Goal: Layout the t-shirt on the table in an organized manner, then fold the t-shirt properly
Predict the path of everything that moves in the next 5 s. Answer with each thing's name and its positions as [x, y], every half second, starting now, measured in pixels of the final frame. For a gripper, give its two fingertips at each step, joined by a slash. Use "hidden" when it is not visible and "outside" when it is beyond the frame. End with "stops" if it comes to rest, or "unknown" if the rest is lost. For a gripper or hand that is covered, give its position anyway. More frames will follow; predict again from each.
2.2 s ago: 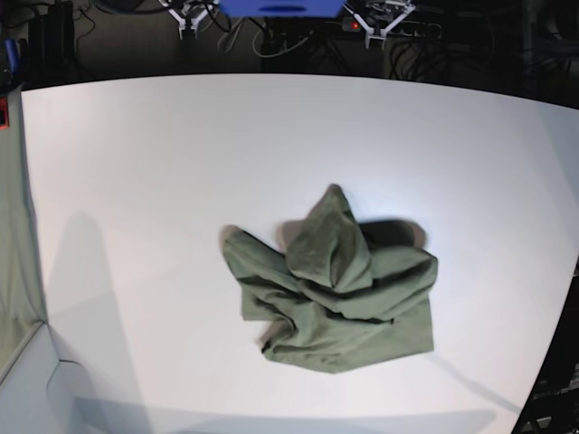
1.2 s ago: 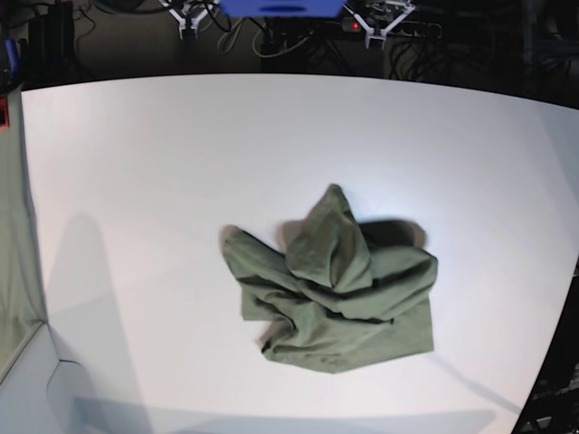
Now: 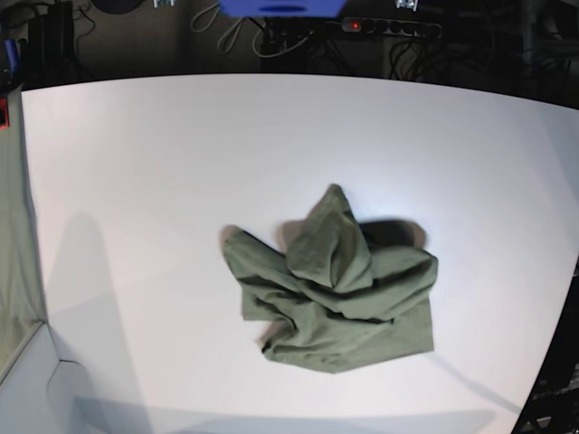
green t-shirt: [338, 289] [338, 289] [338, 289] [338, 289] [338, 289] [338, 289] [338, 289] [330, 288] [289, 276] [250, 264] [248, 263]
robot's left gripper: outside [421, 20]/[421, 20] [426, 84]/[426, 84] [424, 148]/[401, 146] [435, 172]/[403, 169] [462, 161]/[430, 161] [462, 159]/[430, 159] [466, 206]/[434, 207] [471, 239]/[441, 246] [403, 222]/[374, 223] [398, 225]/[370, 228]
robot's right gripper: outside [155, 26]/[154, 26] [148, 104]/[146, 104] [215, 143]/[191, 147] [231, 238]/[199, 245] [248, 262]/[219, 270] [241, 246]/[227, 250] [206, 269]/[203, 269] [99, 304]/[96, 303] [84, 259]/[81, 258] [88, 234]/[86, 233]

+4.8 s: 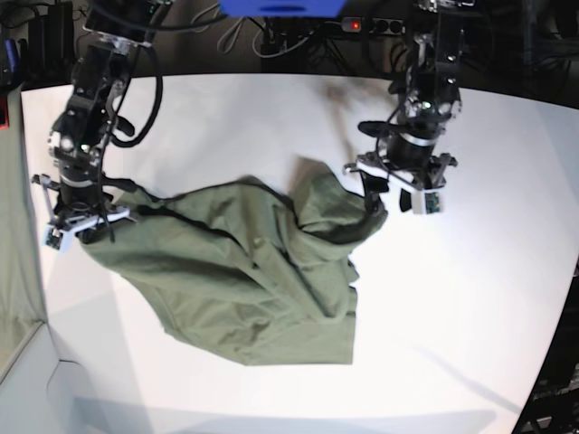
green t-shirt: [248, 263] [248, 262] [260, 259] [271, 255] [284, 245] [298, 230] [300, 227] [300, 227] [279, 227] [253, 228] [226, 228]
robot's left gripper: [398, 212]/[369, 214] [395, 225]/[368, 228] [389, 228]/[369, 231] [433, 248]/[431, 248] [536, 150]/[534, 151] [512, 97]/[487, 106] [523, 113]/[490, 124] [532, 111]/[499, 123] [540, 124]/[508, 138] [535, 150]/[505, 166] [490, 193]/[457, 209]
robot's right gripper: [87, 242]/[85, 241] [91, 223]/[87, 221] [102, 219]/[78, 209] [99, 225]/[75, 215] [96, 228]/[72, 218] [115, 219]/[90, 209] [167, 288]/[140, 286] [182, 303]/[158, 300] [192, 295]/[168, 292] [159, 289]/[158, 289] [68, 285]/[67, 285]

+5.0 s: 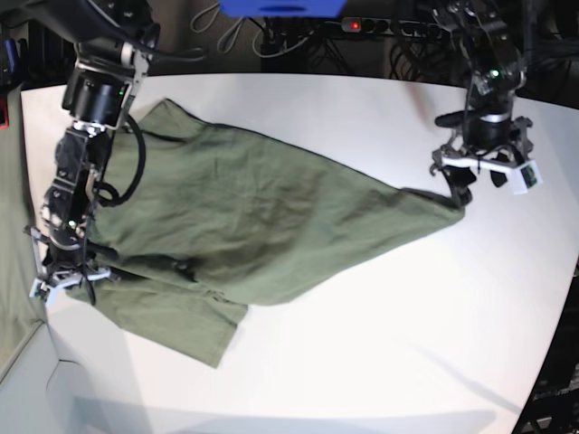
green t-shirt: [226, 228] [224, 227] [224, 227] [225, 223] [222, 214] [222, 199] [222, 199] [222, 199] [222, 199] [222, 199] [229, 202]
robot's left gripper: [490, 193]/[457, 209] [405, 270]/[370, 277] [358, 260]/[323, 254] [383, 282]/[382, 282] [297, 156]/[296, 155] [306, 124]/[292, 113] [370, 190]/[327, 178] [376, 203]/[338, 203] [391, 197]/[357, 203] [372, 204]/[368, 204] [403, 263]/[402, 264]
robot's right gripper: [68, 285]/[67, 285] [75, 246]/[74, 246] [73, 240]/[71, 240] [72, 243]/[71, 242] [72, 241]/[71, 241] [72, 241]/[71, 240] [73, 240]/[72, 239] stops

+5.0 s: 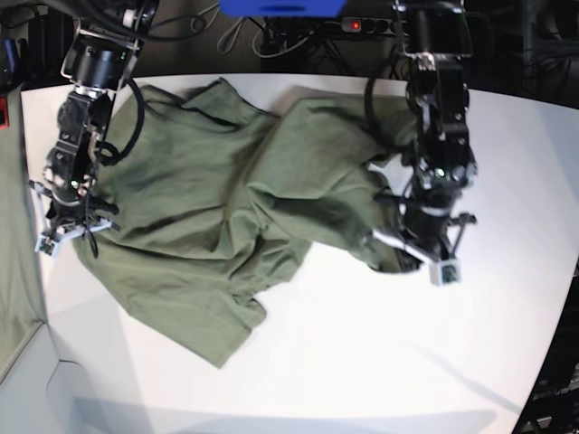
green t-shirt: [229, 202] [249, 214] [270, 227] [271, 233] [270, 233] [267, 232] [267, 232] [267, 232] [267, 232] [270, 231] [276, 229]
robot's left gripper: [403, 263]/[402, 264] [460, 376]/[458, 376] [473, 401]/[471, 402] [441, 420]/[439, 420] [467, 403]/[443, 404] [492, 321]/[467, 327] [453, 190]/[428, 194] [463, 158]/[437, 161] [467, 154]/[442, 157] [452, 154]/[451, 154] [507, 195]/[506, 195]
robot's right gripper: [74, 236]/[73, 235] [72, 233]/[71, 233] [67, 229]/[65, 228] [62, 236]/[61, 235] [69, 232]/[47, 220] [77, 205]/[53, 193] [125, 142]/[100, 132] [135, 135]/[110, 126] [134, 136]/[109, 128] [135, 137]/[110, 129] [126, 143]/[101, 136]

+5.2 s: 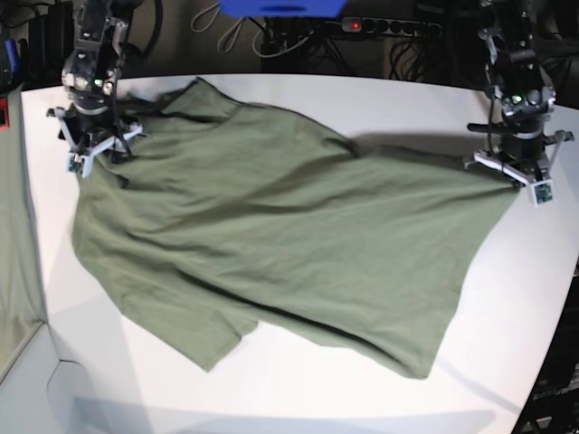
green t-shirt: [279, 228] [279, 237] [277, 235] [276, 233] [276, 233] [276, 233] [278, 234] [288, 239] stops
robot's left gripper: [515, 188]/[514, 188] [499, 158]/[498, 158] [471, 140]/[470, 140] [473, 142]/[472, 142] [473, 142]/[472, 142] [473, 142]/[472, 143] [474, 144]/[473, 144] [492, 145]/[491, 145] [491, 145]/[490, 145] [491, 150]/[490, 151] [490, 151]/[489, 151]
robot's right gripper: [116, 156]/[92, 150] [81, 208]/[57, 202] [90, 187]/[63, 180] [106, 139]/[81, 133] [111, 148]/[86, 143] [117, 159]/[96, 154] [86, 209]/[84, 209] [154, 267]/[152, 267] [180, 250]/[164, 251] [137, 232]/[115, 233] [138, 211]/[117, 212]

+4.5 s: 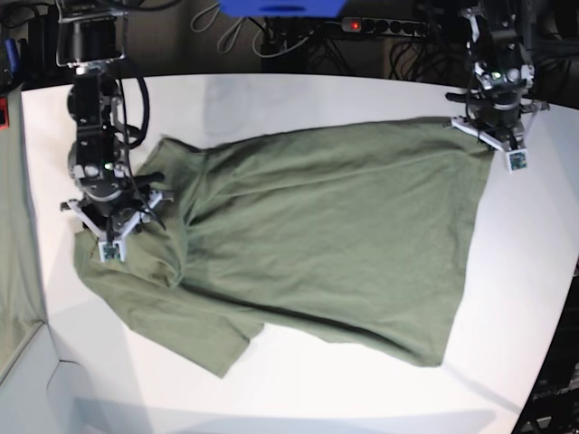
green t-shirt: [289, 240] [289, 240] [289, 240] [289, 240] [289, 239] [289, 239] [288, 238] [284, 233] [280, 229] [275, 226] [270, 219]
robot's right gripper: [139, 234]/[117, 234] [138, 212]/[116, 213] [129, 208]/[128, 208] [84, 204]/[83, 204] [117, 205]/[99, 202] [132, 205]/[110, 203] [119, 194]/[118, 194] [92, 172]/[91, 171] [142, 101]/[141, 101] [179, 74]/[178, 74] [157, 52]/[155, 52]

